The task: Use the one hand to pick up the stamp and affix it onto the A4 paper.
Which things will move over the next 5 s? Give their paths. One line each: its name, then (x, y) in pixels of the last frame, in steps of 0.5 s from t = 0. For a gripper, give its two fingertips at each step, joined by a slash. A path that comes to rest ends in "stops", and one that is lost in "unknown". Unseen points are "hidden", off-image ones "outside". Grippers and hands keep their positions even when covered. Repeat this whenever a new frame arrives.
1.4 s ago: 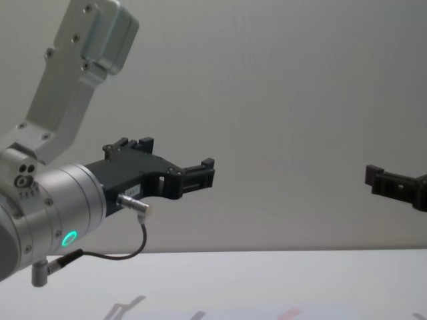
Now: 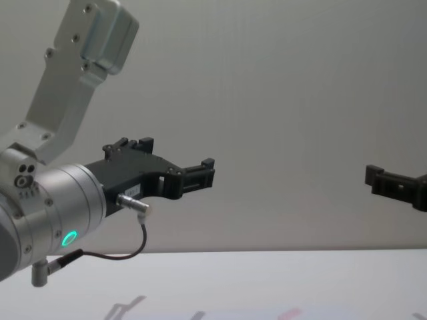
right gripper: (370, 175)/(426, 160) (370, 175)/(426, 160) (401, 190)/(426, 174) outside outside outside outside outside outside outside outside

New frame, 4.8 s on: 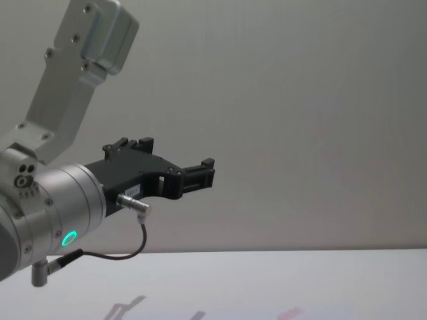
wooden stamp: hidden hidden (328, 298) hidden hidden hidden (336, 225) hidden hidden hidden hidden
white A4 paper: (240, 315) (240, 315) (240, 315) (238, 316) (234, 318) (230, 317) (226, 314) stops
right gripper: outside outside (308, 283)/(324, 276) (281, 315)/(300, 314) (273, 319)/(293, 319) (290, 276)/(308, 274) (311, 221)/(328, 217) outside outside outside outside

